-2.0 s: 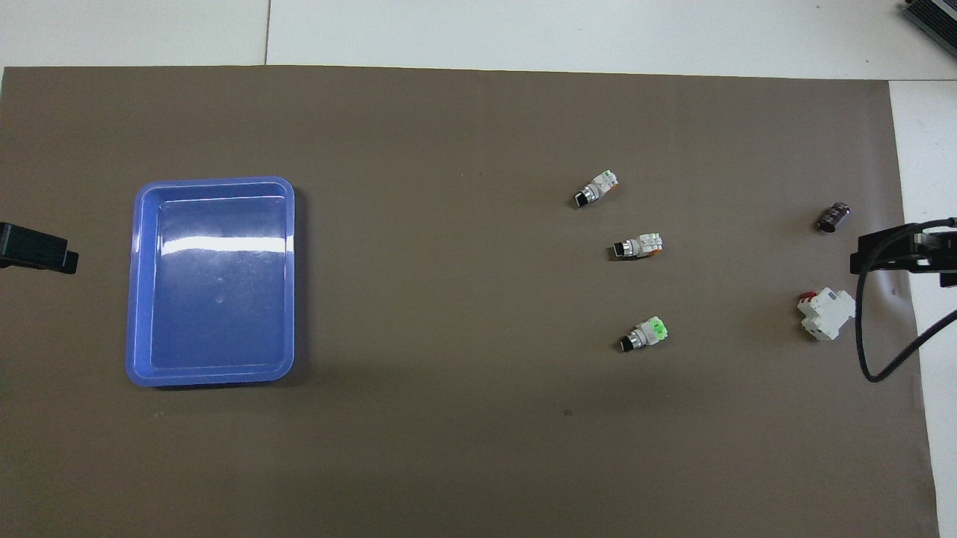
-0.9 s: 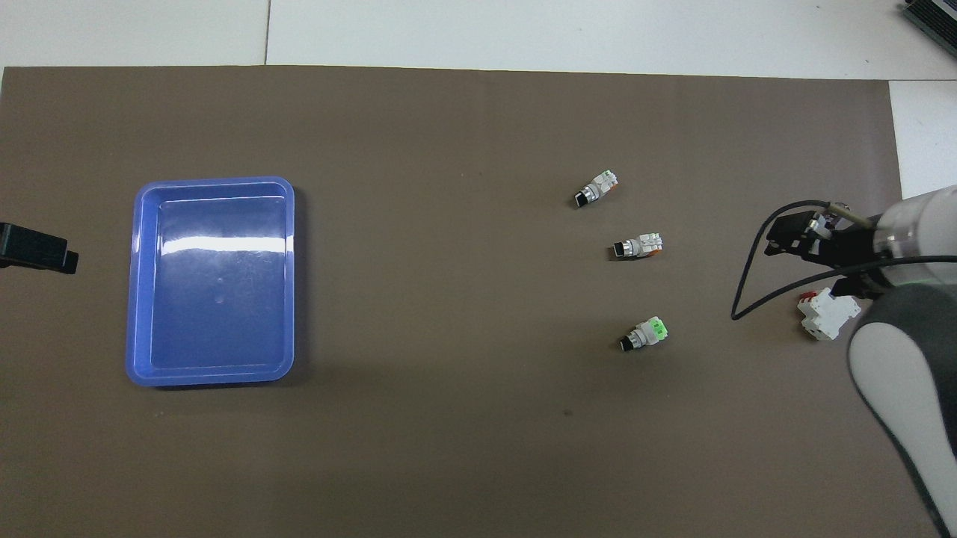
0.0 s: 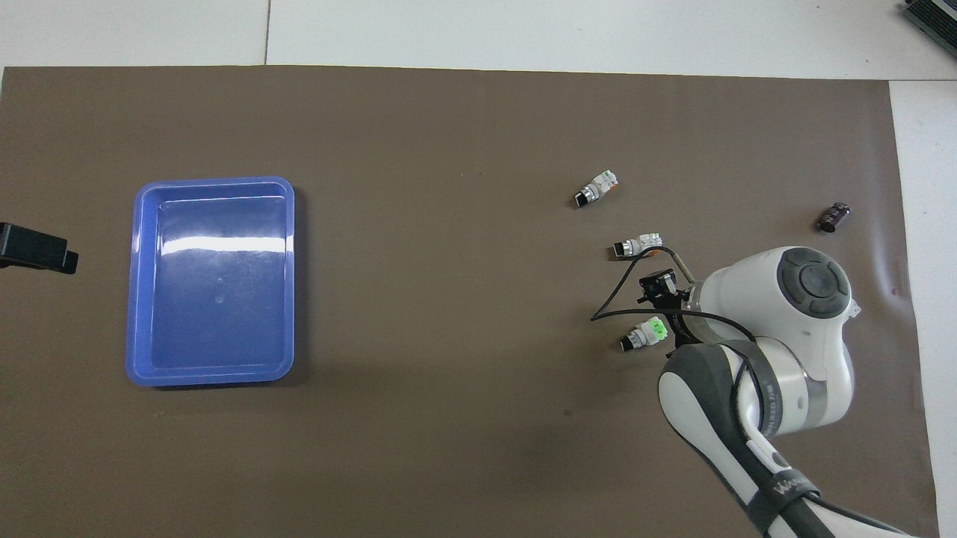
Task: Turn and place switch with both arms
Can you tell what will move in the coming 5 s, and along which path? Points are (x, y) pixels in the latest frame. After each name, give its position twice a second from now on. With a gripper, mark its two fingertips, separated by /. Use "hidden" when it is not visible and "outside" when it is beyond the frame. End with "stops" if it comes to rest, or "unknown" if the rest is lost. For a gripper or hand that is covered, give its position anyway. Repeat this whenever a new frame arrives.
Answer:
green and white rotary switch: (644, 335) (644, 335) (646, 339) (602, 317) (547, 283) (406, 286) (339, 290) (337, 290) (343, 280) stops
robot's left gripper: (66, 262)/outside (66, 262)/outside (66, 262)/outside (66, 262)/outside (66, 262)/outside (66, 262)/outside (115, 268)/(32, 257) (181, 289)/(103, 269) (238, 294)/(184, 255) (280, 295)/(248, 256) (302, 288)/(280, 257)
robot's right gripper: (669, 349)/(643, 299) (660, 361)/(638, 312) (653, 352)/(639, 322) (599, 326)/(592, 302) (492, 288)/(493, 258) (373, 289)/(375, 253) (332, 306)/(330, 271) (332, 304)/(331, 268) (336, 297)/(337, 262) stops

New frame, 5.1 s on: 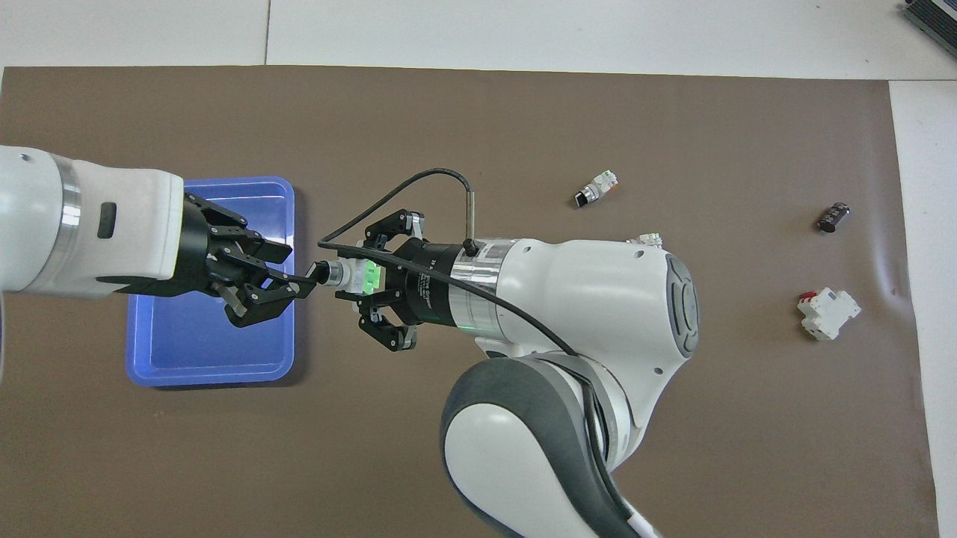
robot's left gripper: (305, 287)/(284, 255) (307, 282)/(285, 250) (306, 276)/(283, 241) (315, 285)/(293, 246) (323, 291)/(304, 248) (321, 290)/(311, 260) (316, 276)/(314, 268) (317, 276)/(314, 268) (316, 276)/(313, 270) (317, 277)/(312, 272) (316, 282)/(310, 280)

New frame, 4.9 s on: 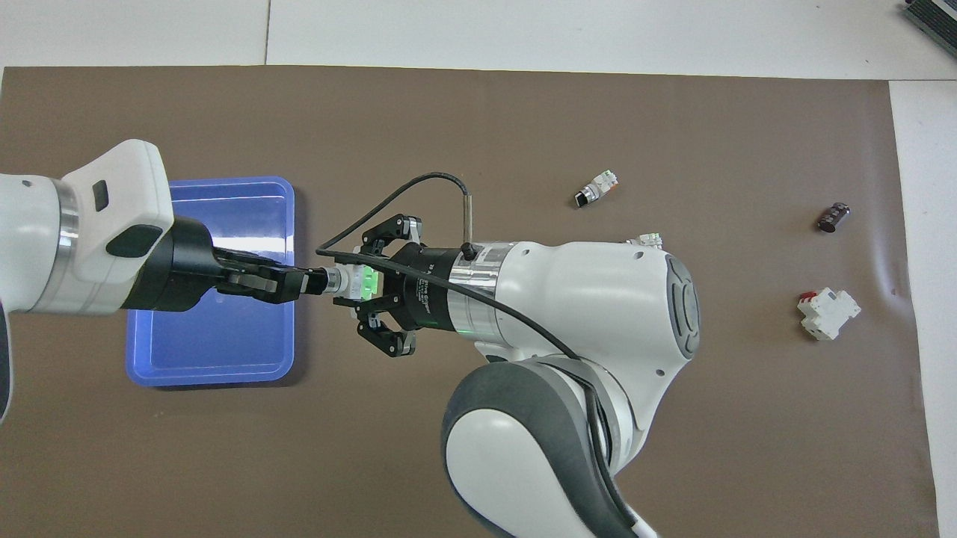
green and white rotary switch: (344, 281) (343, 282) (342, 284) (342, 285) (342, 285) (344, 289) (323, 289) (285, 295) (230, 310) (238, 310) (243, 314)
robot's left gripper: (316, 282)/(310, 280) (316, 283)/(310, 282) (318, 284)/(312, 285) (317, 286)/(311, 287) (317, 286)/(311, 287) (318, 292)/(312, 293) (293, 289)/(287, 290) (235, 309)/(228, 310) (197, 314)/(191, 315) (225, 312)/(219, 312) (231, 318)/(224, 317)
robot's right gripper: (338, 298)/(339, 262) (337, 299)/(338, 263) (337, 301)/(339, 265) (337, 302)/(338, 266) (337, 303)/(338, 267) (344, 318)/(346, 246) (396, 326)/(384, 245) (552, 273)/(507, 212) (753, 252)/(686, 216) (936, 261)/(857, 239) (910, 279)/(832, 260)

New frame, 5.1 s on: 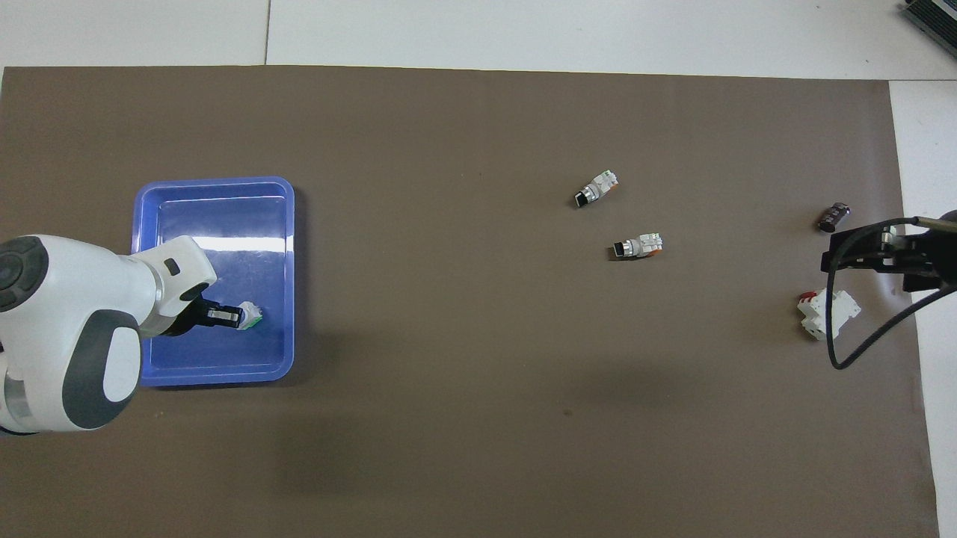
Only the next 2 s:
robot's left gripper: (233, 318)/(222, 317) (234, 304)/(179, 293) (132, 283)/(61, 281) (62, 241)/outside (65, 255)/outside
robot's right gripper: (911, 278)/(832, 260) (931, 285)/(846, 268) (945, 283)/(856, 267) stops

